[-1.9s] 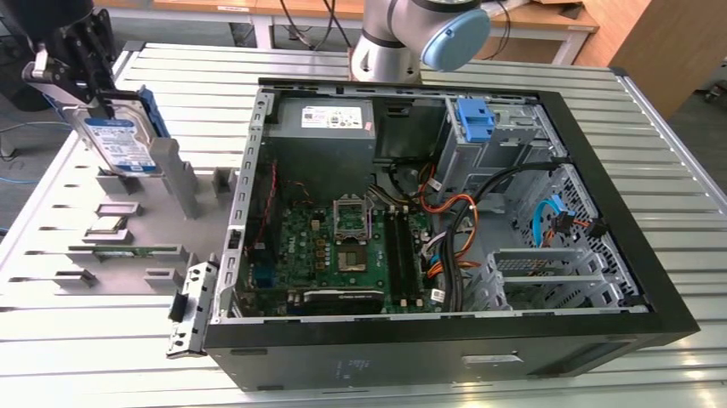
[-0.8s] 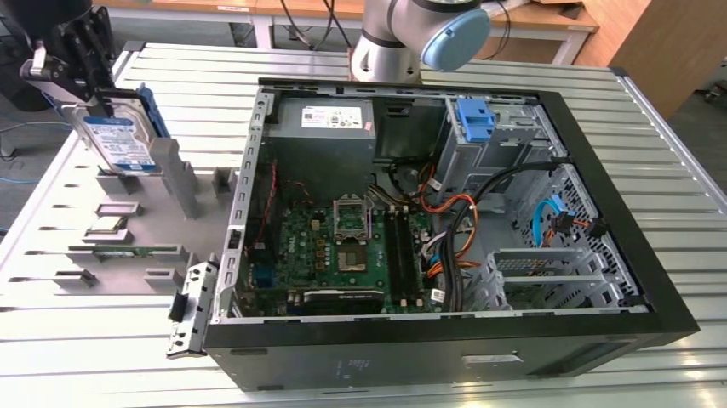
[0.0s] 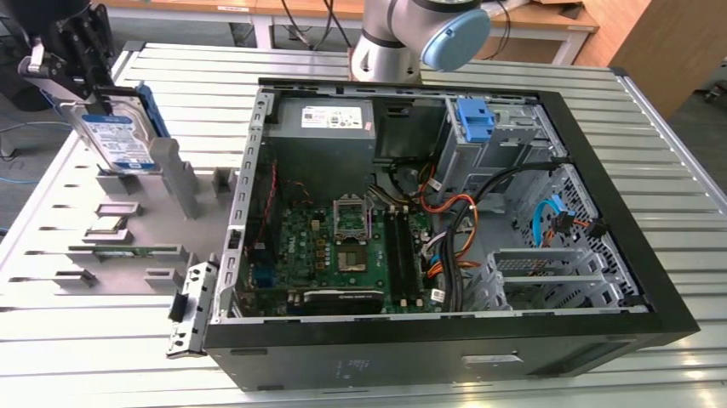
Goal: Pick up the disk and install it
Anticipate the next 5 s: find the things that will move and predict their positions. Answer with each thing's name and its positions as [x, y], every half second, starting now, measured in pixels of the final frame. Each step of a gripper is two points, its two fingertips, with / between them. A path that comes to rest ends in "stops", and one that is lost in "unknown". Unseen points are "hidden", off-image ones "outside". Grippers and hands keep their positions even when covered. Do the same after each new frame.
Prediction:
hard disk in blue caddy: [122, 133] [121, 131] [120, 130] [119, 129] [118, 127] [117, 125] [114, 121] [112, 116] [109, 111] [107, 106] [104, 101]
gripper: [109, 99]/[101, 113] [108, 97]/[100, 111] [108, 96]/[100, 110] [107, 95]/[99, 109] [107, 94]/[98, 108] [105, 91]/[97, 105] [103, 87]/[94, 101] [100, 82]/[91, 96] [96, 76]/[87, 90] [93, 70]/[83, 83] [89, 63]/[80, 77]

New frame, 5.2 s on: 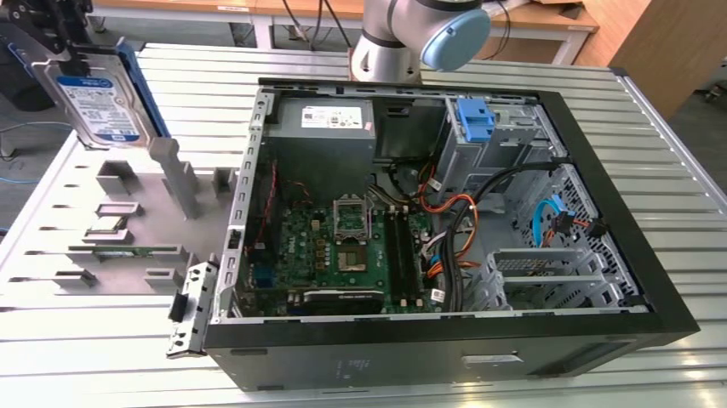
hard disk in blue caddy: [103, 99] [99, 92] [95, 85] [91, 78] [87, 71] [83, 63] [78, 55] [73, 47] [68, 40] stops
gripper: [88, 60]/[78, 74] [83, 53]/[73, 67] [79, 44]/[68, 58] [74, 36]/[63, 49] [68, 26]/[57, 40] [63, 16]/[51, 30] [57, 6]/[45, 20] outside/[39, 9] outside outside outside

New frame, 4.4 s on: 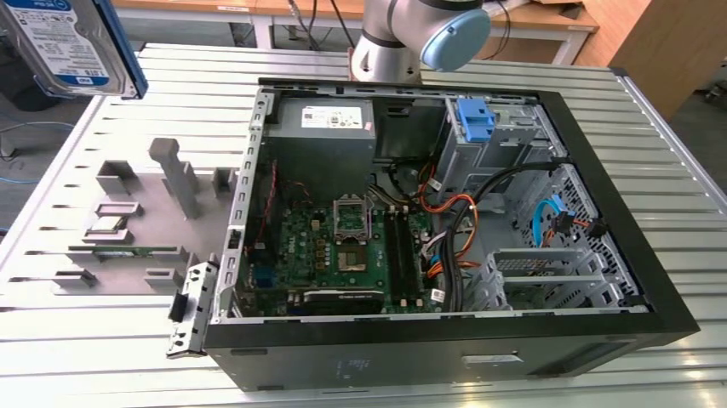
hard disk in blue caddy: [65, 35] [68, 35] [71, 35] [75, 35] [82, 35] [91, 35] stops

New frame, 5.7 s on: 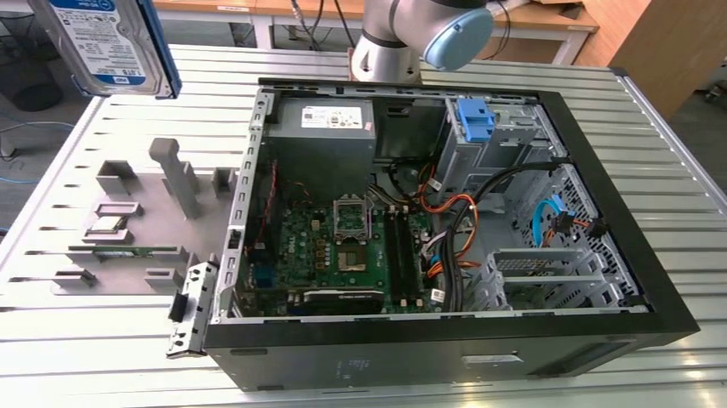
hard disk in blue caddy: [103, 34] [110, 34] [115, 34] [120, 35] [124, 35] [126, 35] [126, 35] [127, 34] [132, 34] [140, 34] [149, 34]

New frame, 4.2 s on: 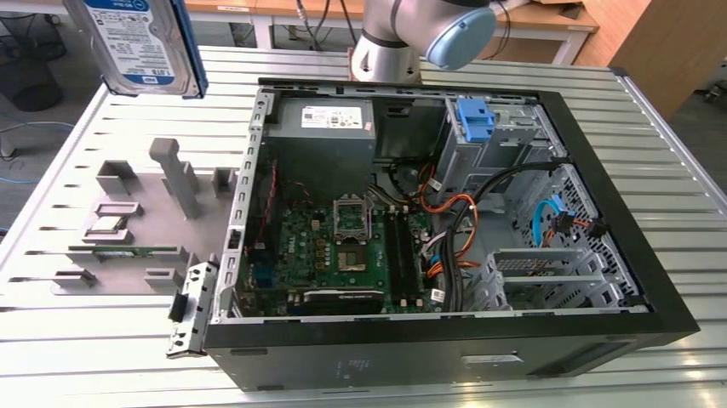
hard disk in blue caddy: [134, 34] [143, 34] [153, 35] [162, 35] [171, 35] [175, 35] [177, 35] [178, 35] [181, 34] [190, 35] [198, 35]

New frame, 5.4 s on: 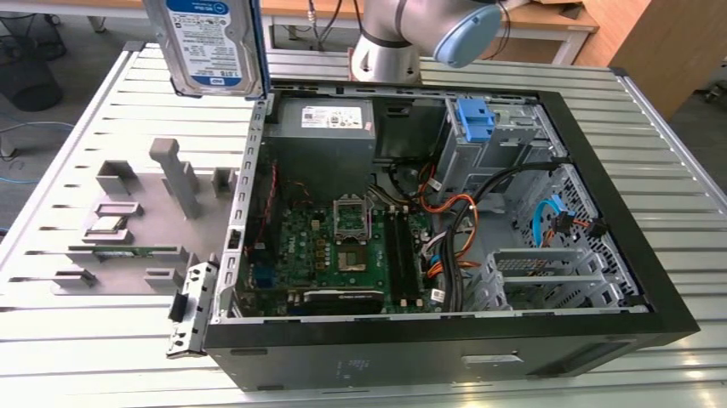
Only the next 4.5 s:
hard disk in blue caddy: [207, 35] [217, 36] [227, 36] [236, 36] [246, 36] [257, 37] [266, 38] [275, 38] [283, 38] [292, 39]
gripper: outside outside outside outside outside outside outside outside outside/[280, 1] outside/[289, 1]

